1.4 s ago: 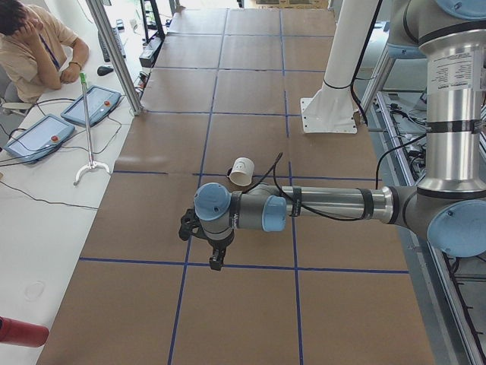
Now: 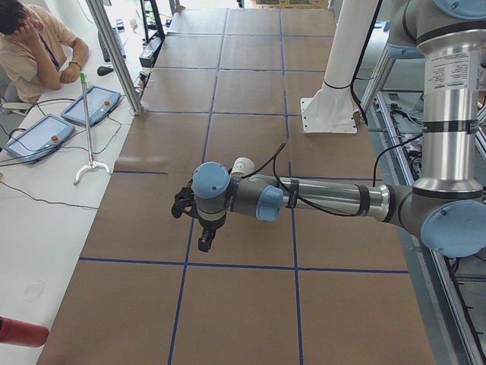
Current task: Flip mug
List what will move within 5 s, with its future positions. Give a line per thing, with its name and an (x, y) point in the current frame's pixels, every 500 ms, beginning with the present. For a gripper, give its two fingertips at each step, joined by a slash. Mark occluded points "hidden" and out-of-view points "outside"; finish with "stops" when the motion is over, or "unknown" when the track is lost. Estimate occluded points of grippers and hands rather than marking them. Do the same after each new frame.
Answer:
white mug with black handle: (241, 172) (241, 172) (241, 172) (241, 172) (241, 172) (241, 172) (241, 169) (240, 160) (240, 155) hidden hidden
robot gripper: (204, 251)/(207, 246) (218, 244)/(222, 239) (229, 218)/(231, 219) (240, 190)/(240, 196) (245, 173)/(244, 182) (245, 168)/(244, 175) (244, 163)/(243, 168) (242, 157)/(242, 161) (240, 145)/(239, 149) (236, 126)/(236, 130) (232, 110)/(232, 114)

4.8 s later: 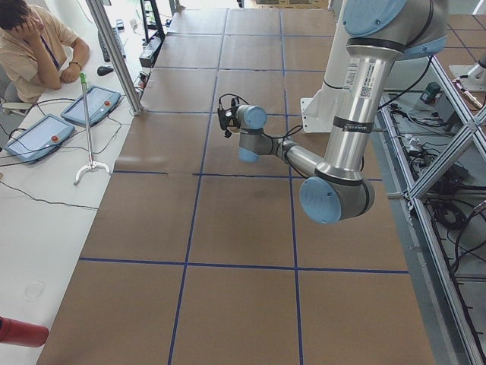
robot gripper: (235, 116)/(234, 120) (230, 104)/(230, 107) (233, 103)/(233, 106) (238, 104)/(238, 107) (234, 96)/(232, 100) (211, 122)/(210, 127) (200, 172)/(199, 178) (204, 226)/(201, 233) (208, 261)/(204, 268) (211, 265)/(208, 272) (215, 269)/(212, 276)

